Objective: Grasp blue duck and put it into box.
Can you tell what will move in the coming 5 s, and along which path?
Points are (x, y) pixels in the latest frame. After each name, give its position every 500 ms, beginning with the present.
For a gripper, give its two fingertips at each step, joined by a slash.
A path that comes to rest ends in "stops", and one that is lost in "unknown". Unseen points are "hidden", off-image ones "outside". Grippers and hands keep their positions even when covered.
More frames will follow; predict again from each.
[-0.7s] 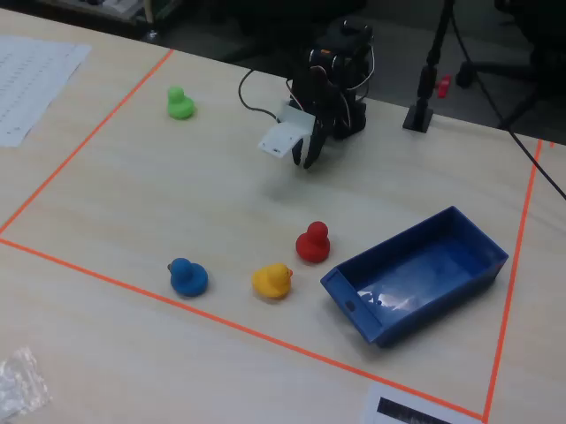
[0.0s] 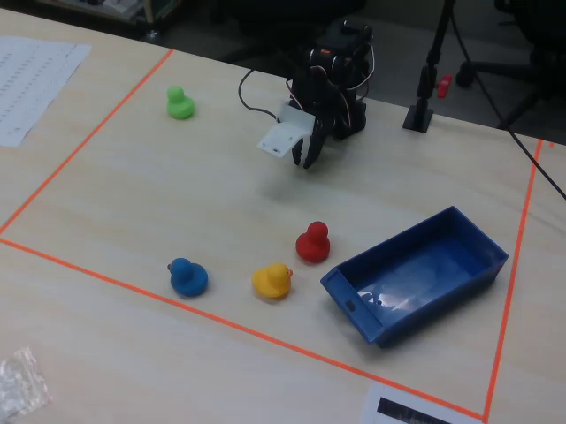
blue rubber duck: (188, 277) (188, 277) (188, 277) (188, 277) (188, 277) (188, 277) (188, 277) (185, 276) (275, 239) (413, 200) (463, 236)
black robot gripper: (297, 164)/(306, 168) (297, 164)/(306, 168) (269, 161)/(284, 168) (221, 155)/(248, 168) (174, 150)/(212, 169) (163, 202)/(207, 222) (157, 247)/(198, 267) (153, 262)/(182, 278) (251, 239)/(271, 249) (392, 209)/(410, 215) (436, 238)/(455, 243)

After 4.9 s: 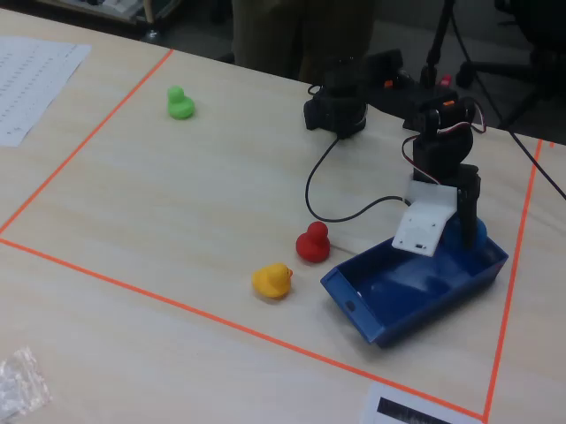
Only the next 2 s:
blue rubber duck: (464, 235) (457, 238) (450, 241) (445, 243) (445, 243)
black robot gripper: (447, 243)/(468, 248) (390, 218)/(406, 221) (333, 192)/(344, 195) (289, 171)/(298, 172) (299, 165)/(310, 169)

